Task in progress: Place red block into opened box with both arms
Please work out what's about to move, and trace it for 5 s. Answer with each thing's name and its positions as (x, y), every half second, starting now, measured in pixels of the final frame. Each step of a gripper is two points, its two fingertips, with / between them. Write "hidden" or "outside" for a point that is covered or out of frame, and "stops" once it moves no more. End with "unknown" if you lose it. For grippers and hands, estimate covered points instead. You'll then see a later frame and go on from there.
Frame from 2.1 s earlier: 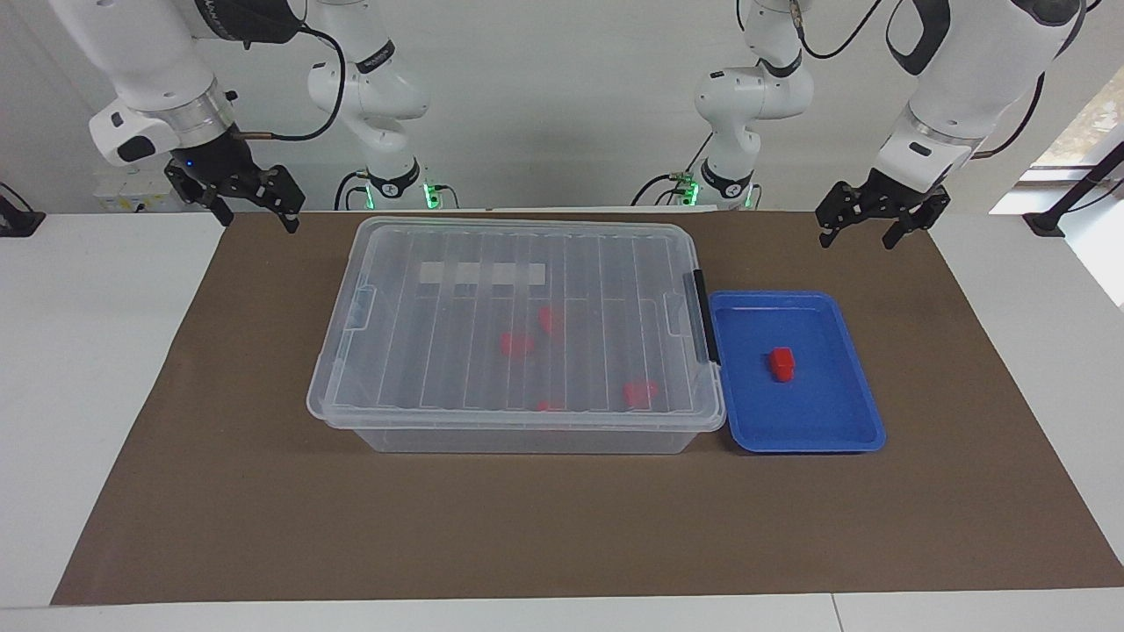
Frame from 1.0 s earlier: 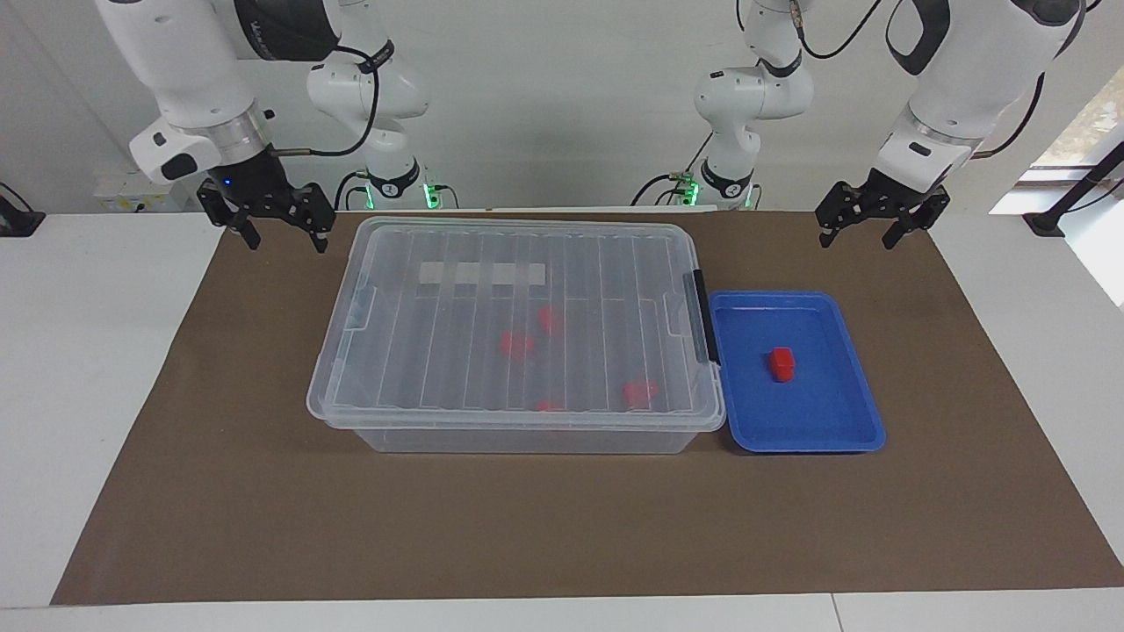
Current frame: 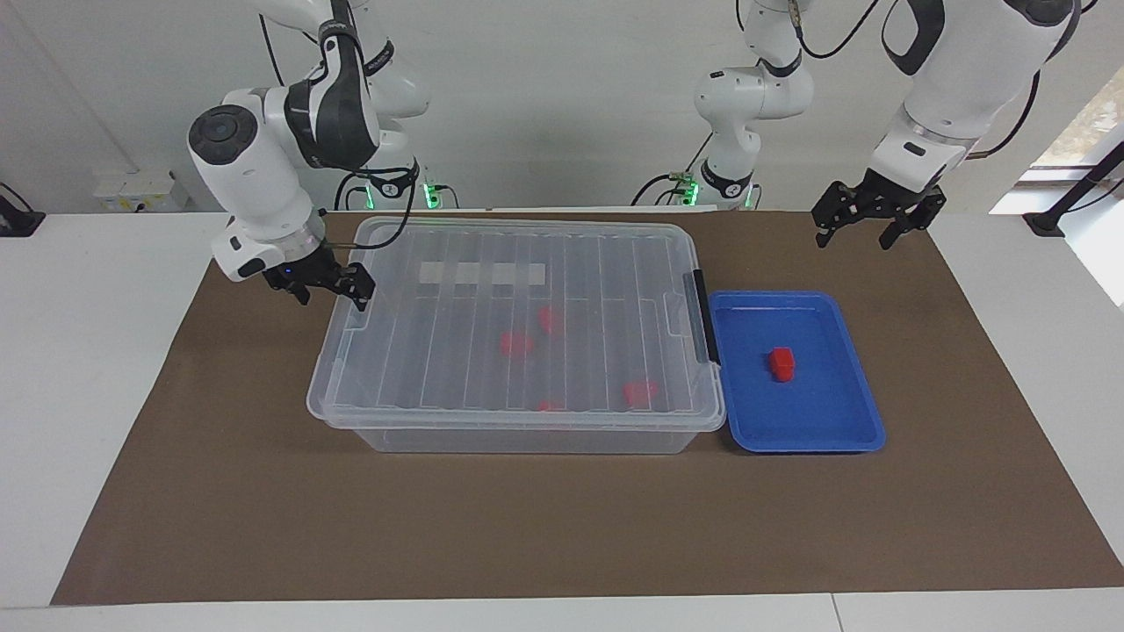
clear plastic box lid: (520, 316) (519, 316) (495, 314) (464, 314) (432, 312) (398, 311) (388, 311) stops
red block: (782, 363) (782, 363) (782, 363) (782, 363) (782, 362) (790, 350) (790, 299) (680, 283) (639, 309) (631, 331) (629, 338)
robot's left gripper: (826, 244)/(885, 244) (806, 293)/(860, 293) (777, 336)/(826, 336) (763, 361)/(809, 361) (770, 363)/(796, 363) (781, 350)/(798, 350) (783, 294)/(803, 294) (671, 283)/(690, 283) (626, 314)/(644, 314) (622, 334)/(639, 334) (611, 338)/(648, 336)
robot's right gripper: (307, 300)/(360, 306) (300, 301)/(351, 308) (262, 301)/(314, 306) (224, 303)/(277, 306) (196, 300)/(251, 302) (178, 299)/(234, 299) (168, 298)/(225, 297) (164, 272)/(226, 270) (181, 225)/(247, 220) (195, 223)/(260, 220) (199, 223)/(264, 220)

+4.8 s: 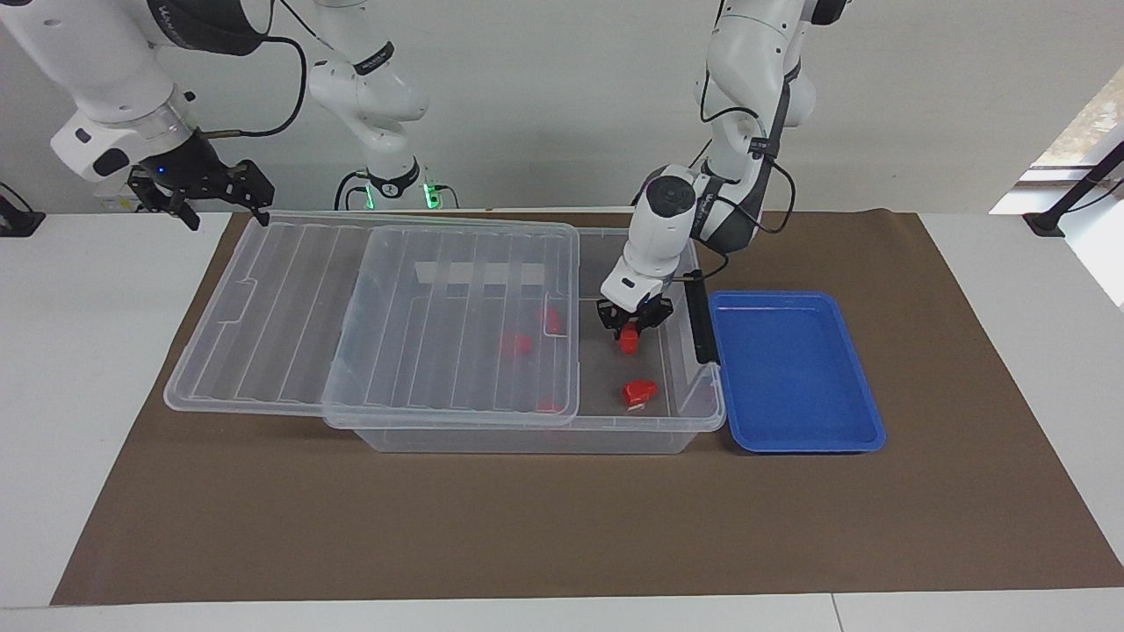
clear plastic box lid: (388, 311) (388, 311) (388, 311) (388, 311) (388, 311) (388, 311) (392, 311) (439, 313) (479, 314) (504, 316) (515, 316)
robot's left gripper: (617, 339)/(638, 338) (613, 331)/(658, 329) (642, 282)/(691, 278) (712, 274)/(763, 268) (792, 271)/(847, 268) (821, 253)/(880, 252) (814, 249)/(872, 249) (813, 248)/(872, 248) (814, 248)/(872, 248) (814, 248)/(873, 249) (828, 247)/(887, 248)
robot's right gripper: (198, 223)/(263, 220) (199, 224)/(264, 220) (204, 225)/(270, 221) (174, 241)/(213, 239) (168, 274)/(168, 274) (182, 302)/(182, 302) (209, 309)/(210, 309) (256, 316)/(257, 316) (293, 318)/(294, 318) (316, 318)/(316, 318) (327, 318)/(328, 318)

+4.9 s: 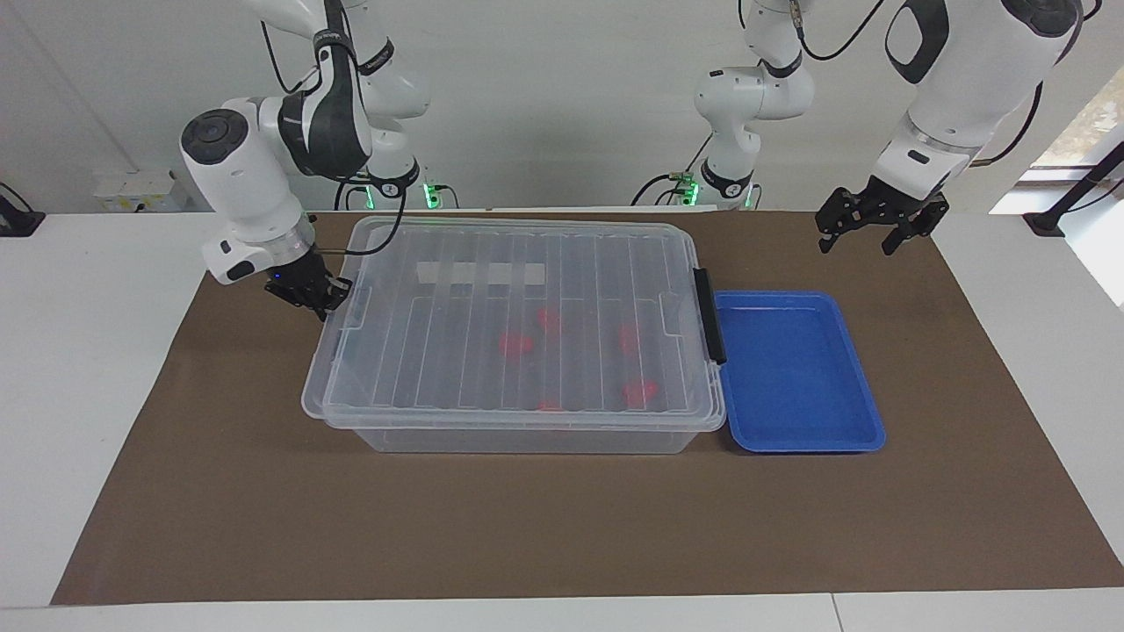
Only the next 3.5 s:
robot's right gripper: (327, 318)/(328, 318) (330, 317)/(330, 317) (333, 318)/(333, 318) (291, 253)/(292, 253) (262, 217)/(287, 219) (229, 231)/(290, 236) stops

